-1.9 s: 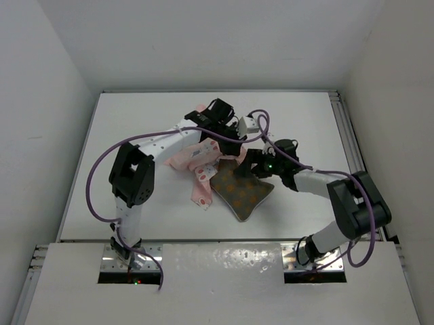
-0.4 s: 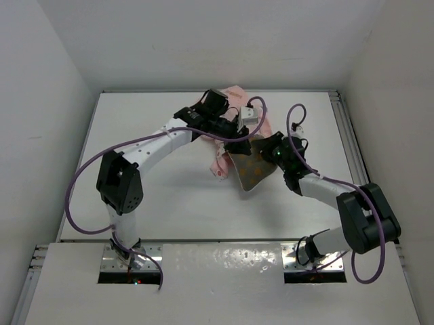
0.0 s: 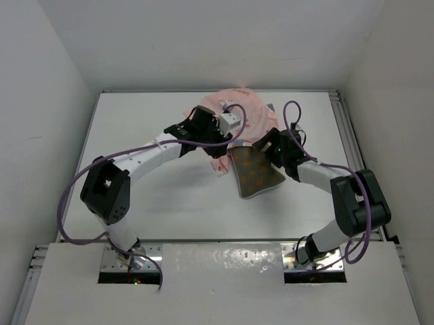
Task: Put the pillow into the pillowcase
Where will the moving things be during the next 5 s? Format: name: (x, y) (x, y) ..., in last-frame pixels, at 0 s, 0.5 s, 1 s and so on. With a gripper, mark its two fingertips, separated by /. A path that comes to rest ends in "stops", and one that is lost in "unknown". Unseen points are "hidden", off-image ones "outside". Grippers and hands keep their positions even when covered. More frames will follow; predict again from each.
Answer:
brown pillow with orange pattern: (255, 170) (256, 170) (252, 165) (250, 148) (241, 151) (235, 156) (235, 156) (237, 152) (236, 152) (234, 154) (233, 157)
pink rabbit-print pillowcase: (235, 122) (234, 121) (234, 121) (223, 121) (195, 124) (189, 131) (187, 130) (182, 129) stops
robot's left gripper: (221, 148)/(226, 153) (209, 158)/(223, 169) (224, 167)/(225, 168) (224, 172)/(225, 173) (230, 166)/(230, 167) (215, 180)/(216, 188) (221, 179)/(217, 198) (226, 176)/(221, 198) (220, 180)/(218, 185) (236, 182)/(227, 192) (230, 186)/(226, 191)
robot's right gripper: (255, 145)/(267, 155) (245, 154)/(268, 156) (247, 162)/(249, 163) (246, 136)/(249, 137) (236, 137)/(238, 139) (233, 146)/(252, 152) (246, 126)/(262, 131) (249, 142)/(254, 143) (248, 150)/(249, 150) (245, 156)/(246, 156) (245, 159)/(246, 159)

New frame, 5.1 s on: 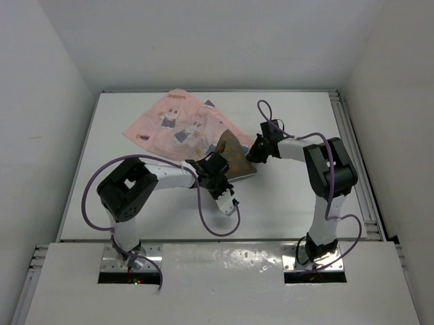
brown pillow with orange pattern: (233, 157) (231, 163) (230, 167) (229, 167) (232, 159) (239, 138) (235, 119) (227, 100) (227, 97) (231, 77) (234, 88)
pink rabbit-print pillowcase: (183, 129) (183, 131) (183, 132) (183, 132) (185, 133) (192, 134) (209, 135) (230, 135) (230, 116) (227, 104) (231, 95)
robot's left gripper: (227, 188)/(225, 189) (214, 171)/(213, 173) (212, 176)/(211, 177) (210, 173)/(209, 174) (210, 173)/(210, 175) (210, 143)/(210, 144) (197, 80)/(198, 82) (194, 67)/(195, 69) (180, 52)/(182, 53) (177, 35)/(179, 36) (181, 38)/(183, 39)
robot's right gripper: (245, 159)/(246, 159) (249, 147)/(258, 154) (242, 141)/(248, 146) (244, 156)/(257, 160) (248, 152)/(248, 152) (255, 143)/(255, 144) (283, 94)/(283, 94) (286, 88)/(286, 88) (296, 80)/(296, 81) (304, 63)/(305, 63) (300, 69)/(301, 69)

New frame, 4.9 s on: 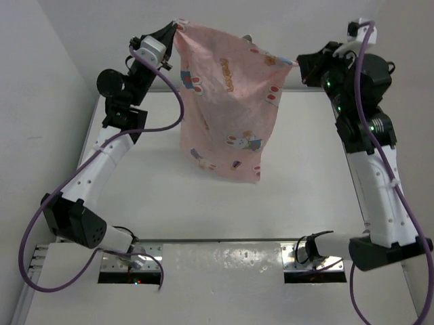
pink rabbit-print pillowcase: (229, 100) (235, 82) (227, 93) (197, 132) (194, 128) (193, 121) (193, 126) (193, 119) (192, 117) (194, 118) (197, 118)
robot's left gripper: (174, 22)/(176, 23) (171, 6)/(173, 7) outside (174, 39)/(176, 40) (174, 26)/(176, 27) (181, 19)/(183, 21) (181, 20)/(183, 22) (180, 15)/(182, 17) (181, 19)/(183, 20) (188, 20)/(190, 21) (190, 21)/(192, 22)
robot's right gripper: (302, 55)/(303, 55) (315, 36)/(316, 37) (307, 32)/(308, 32) (310, 41)/(311, 41) (270, 78)/(283, 79) (245, 135)/(263, 123) (210, 174)/(224, 154) (208, 142)/(229, 131) (209, 107)/(227, 97) (167, 130)/(177, 124) (162, 118)/(172, 117)

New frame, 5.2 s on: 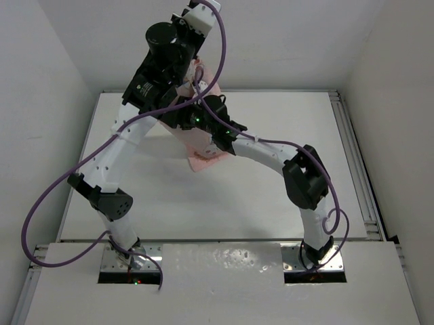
pink rabbit-print pillowcase: (198, 118) (201, 118) (205, 119) (210, 120) (210, 120) (203, 120) (192, 122) (200, 125) (207, 120) (202, 122) (222, 155)
robot's left gripper: (191, 21)/(193, 22) (192, 21)/(194, 22) (192, 20)/(194, 22) (196, 21)/(198, 22) (199, 23)/(201, 24) (163, 20)/(165, 21) (186, 24)/(188, 25) (209, 35)/(211, 36) (207, 33)/(210, 35) (110, 21)/(147, 30) (158, 123)/(177, 138)
robot's right gripper: (160, 117)/(169, 117) (154, 107)/(162, 108) (163, 111)/(175, 113) (162, 103)/(173, 104) (170, 92)/(171, 92) (208, 106)/(208, 106) (200, 108)/(221, 98) (180, 106)/(201, 94) (198, 91)/(198, 91) (180, 81)/(180, 81) (256, 120)/(257, 120)

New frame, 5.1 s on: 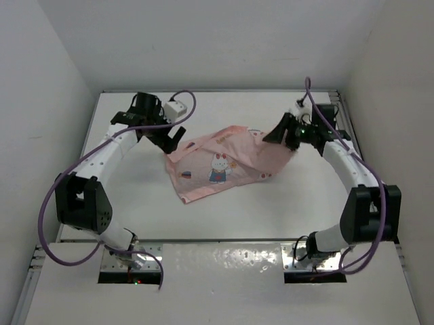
pink rabbit-print pillowcase: (225, 161) (229, 164) (228, 163) (227, 161) (226, 160) (226, 160) (226, 160) (226, 160) (227, 154) (232, 134) (238, 126)
robot's left gripper: (159, 132)/(176, 148) (172, 143)/(185, 159) (170, 151)/(172, 152) (171, 137)/(172, 138) (170, 125)/(171, 126) (174, 127)/(175, 128) (174, 124)/(175, 125) (176, 125)/(177, 126) (177, 115)/(178, 116) (178, 79)/(179, 80) (175, 76)/(177, 78)
robot's right gripper: (264, 139)/(272, 143) (297, 158)/(314, 173) (285, 138)/(302, 148) (294, 139)/(301, 143) (295, 140)/(296, 141) (285, 141)/(290, 145) (293, 147)/(298, 151) (288, 153)/(290, 154) (293, 143)/(293, 144) (305, 123)/(305, 123) (324, 113)/(324, 113)

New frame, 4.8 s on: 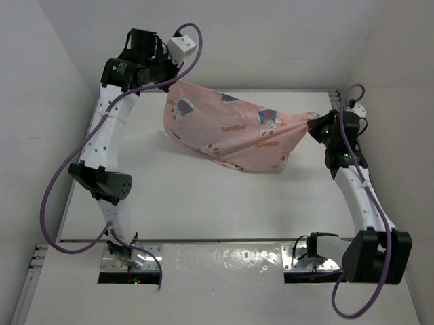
pink rabbit-print pillowcase: (234, 129) (243, 123) (239, 143) (233, 144) (231, 142) (231, 143) (231, 143) (231, 143) (231, 142) (229, 144) (228, 145)
robot's left gripper: (176, 79)/(177, 80) (167, 70)/(169, 72) (155, 102)/(156, 102) (163, 105)/(164, 105) (165, 104)/(166, 105) (142, 97)/(163, 102) (158, 141)/(166, 143) (164, 164)/(173, 166) (168, 143)/(169, 144) (157, 161)/(159, 162) (155, 155)/(166, 161)
robot's right gripper: (311, 121)/(311, 122) (338, 109)/(338, 109) (325, 106)/(325, 106) (289, 106)/(289, 106) (286, 101)/(288, 102) (288, 115)/(306, 124) (290, 156)/(307, 165) (288, 162)/(300, 171) (296, 161)/(296, 161) (293, 158)/(293, 159) (293, 160)/(293, 160)

